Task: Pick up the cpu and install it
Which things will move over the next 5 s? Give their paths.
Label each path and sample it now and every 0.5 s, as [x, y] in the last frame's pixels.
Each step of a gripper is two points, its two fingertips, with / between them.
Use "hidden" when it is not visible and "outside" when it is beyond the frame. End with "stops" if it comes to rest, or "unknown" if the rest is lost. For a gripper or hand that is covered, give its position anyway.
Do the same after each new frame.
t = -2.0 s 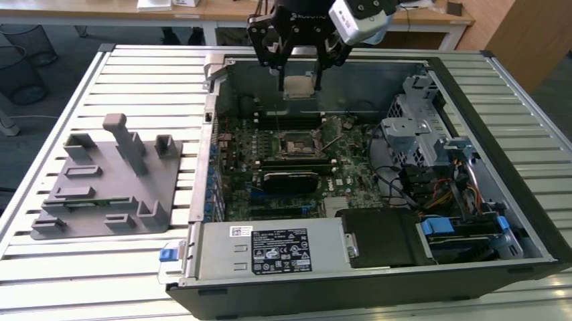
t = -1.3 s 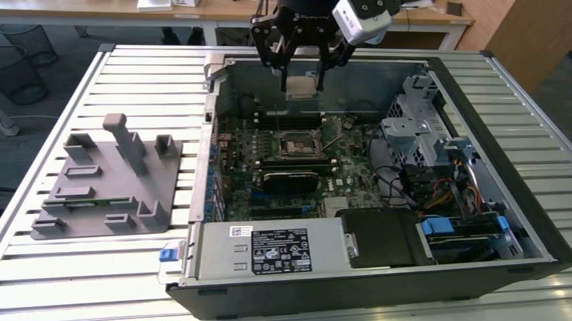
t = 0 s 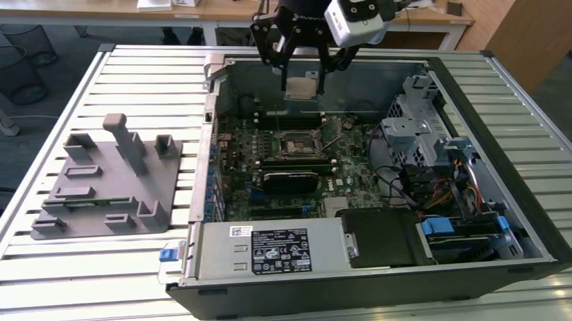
gripper: [315, 102]/[286, 101] [316, 104]/[286, 100] [316, 105]/[287, 100] [316, 106]/[287, 100] [316, 107]/[288, 100] [316, 109]/[288, 100] [315, 110]/[289, 100] [315, 111]/[290, 100] stops

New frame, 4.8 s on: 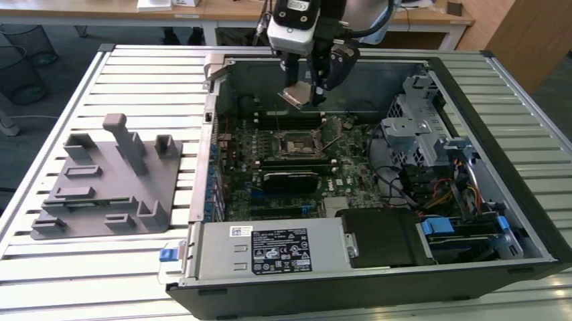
gripper: [314, 114]/[292, 100] [313, 116]/[293, 100] [312, 117]/[294, 100] [312, 118]/[295, 101] [311, 118]/[295, 101] [310, 119]/[296, 101] [309, 120]/[297, 102] [308, 123]/[298, 104] stops

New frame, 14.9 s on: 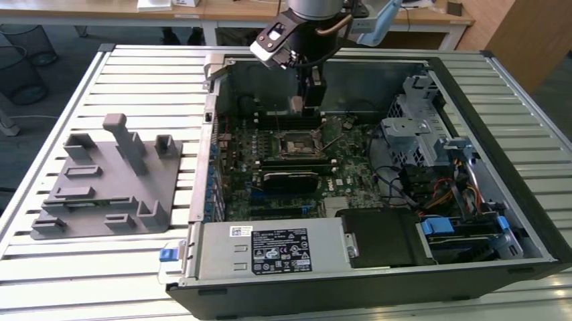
square silver CPU: [304, 105] [304, 108] [303, 111] [303, 114] [303, 116] [302, 118] [302, 120] [301, 123] stops
gripper: [307, 124]/[303, 107] [306, 126]/[302, 110] [307, 128]/[302, 111] [307, 132]/[302, 116] [307, 136]/[302, 119] [307, 139]/[301, 122] [306, 140]/[301, 124] [306, 142]/[302, 125] [306, 143]/[302, 126] stops

